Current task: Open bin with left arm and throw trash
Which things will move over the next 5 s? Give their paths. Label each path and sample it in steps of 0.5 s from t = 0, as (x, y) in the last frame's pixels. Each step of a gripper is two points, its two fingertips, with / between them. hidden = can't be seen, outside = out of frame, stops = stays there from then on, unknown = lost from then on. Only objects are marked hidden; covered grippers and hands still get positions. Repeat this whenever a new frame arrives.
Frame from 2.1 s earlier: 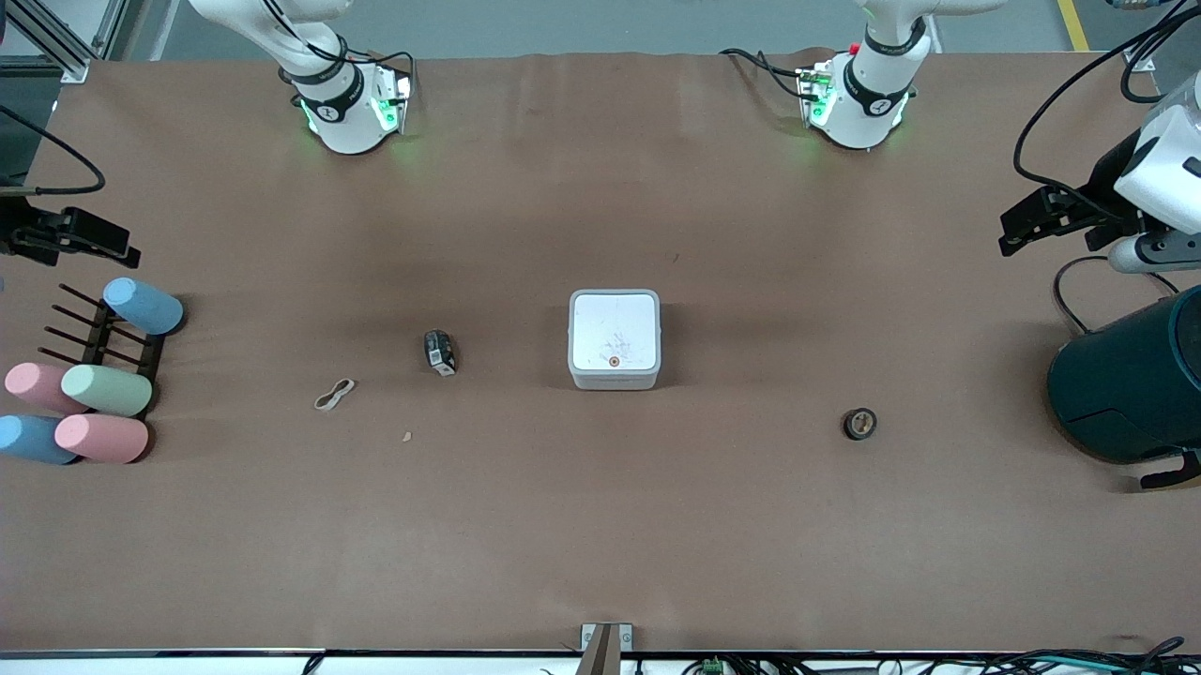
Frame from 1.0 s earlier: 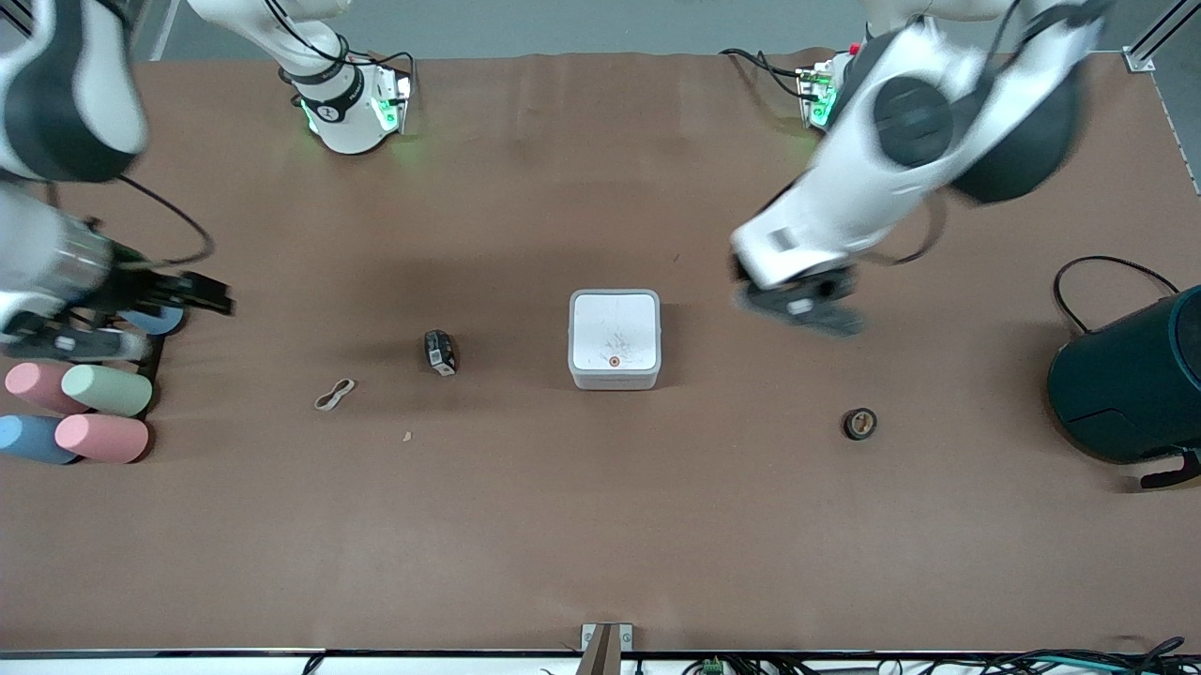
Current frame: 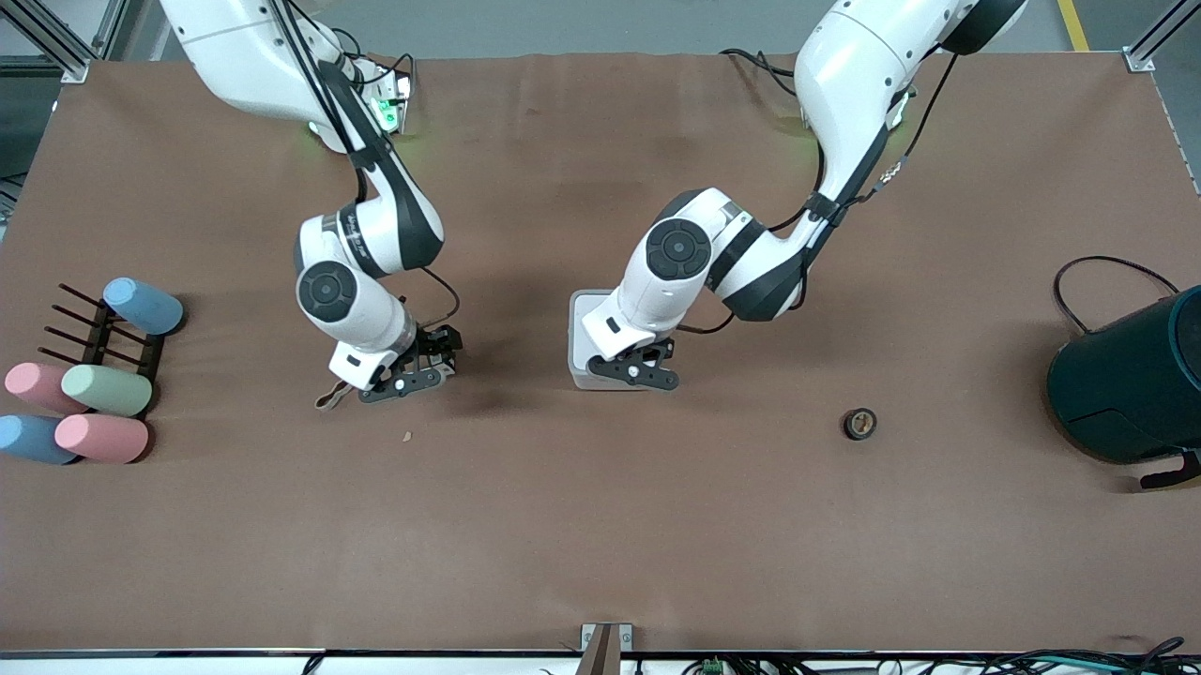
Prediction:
white bin lid: (616, 330) (614, 292) stops
small black packet: (439, 352) (439, 352) (460, 360) (516, 355) (589, 340) (607, 334) (613, 335) stops
robot's left gripper: (620, 359)/(621, 359) (659, 364)/(660, 364) (822, 399)/(841, 402) (847, 410)/(897, 416) (842, 416)/(890, 422) (848, 420)/(874, 424) (839, 426)/(865, 430) (795, 400)/(820, 406) (665, 338)/(689, 340) (637, 323)/(658, 323) (628, 333)/(680, 332)
robot's right gripper: (402, 365)/(449, 353) (419, 356)/(453, 349) (446, 352)/(457, 352) (514, 357)/(526, 359) (568, 343)/(580, 346) (585, 332)/(597, 334) (577, 321)/(613, 329) (492, 331)/(543, 349) (307, 349)/(356, 368) (298, 357)/(341, 377) (297, 384)/(333, 403)

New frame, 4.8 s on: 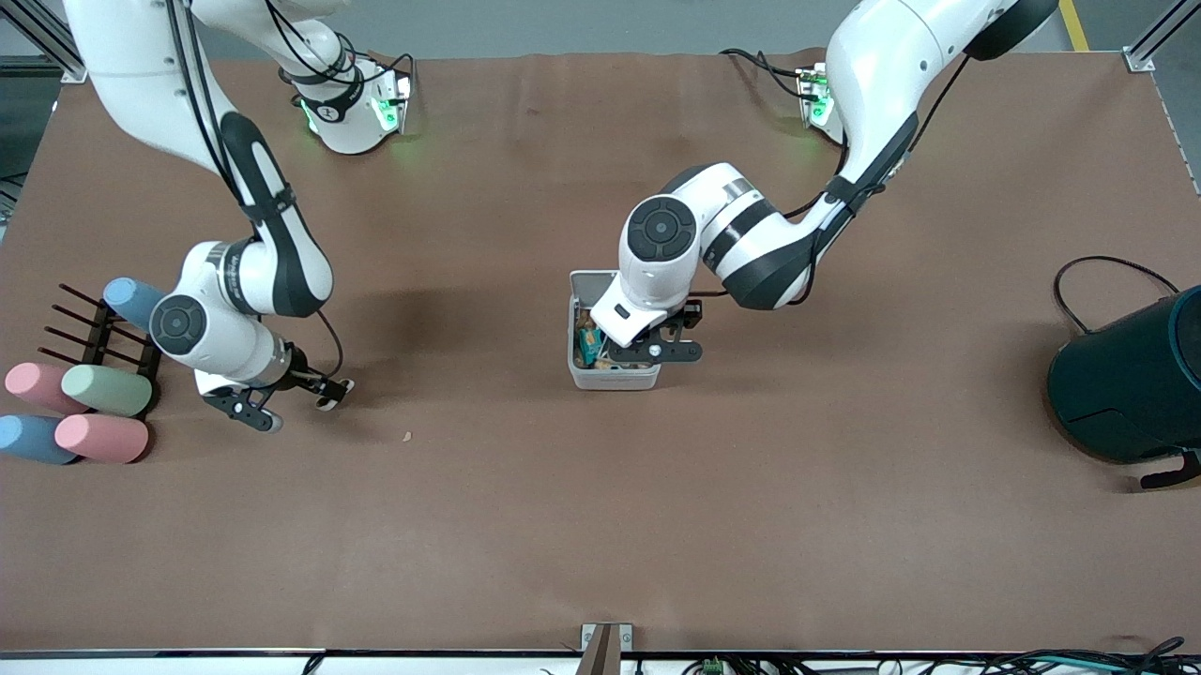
twisted white rubber band: (336, 394) (336, 394) (345, 388) (379, 373) (520, 346) (617, 335) (631, 333) stops
robot's left gripper: (629, 329)/(668, 329) (658, 352)/(715, 348) (821, 339)/(891, 338) (999, 259)/(1083, 271) (1040, 277)/(1129, 285) (1030, 263)/(1117, 270) (1029, 255)/(1115, 261) (1026, 254)/(1112, 261) (1023, 253)/(1108, 260) (1028, 253)/(1112, 256) (1060, 262)/(1143, 262)
robot's right gripper: (297, 373)/(338, 394) (305, 395)/(328, 409) (329, 399)/(331, 401) (367, 382)/(370, 384) (505, 358)/(507, 360) (609, 350)/(612, 352) (616, 341)/(621, 345) (593, 326)/(625, 349) (424, 314)/(459, 349) (200, 260)/(251, 283) (69, 205)/(141, 204)

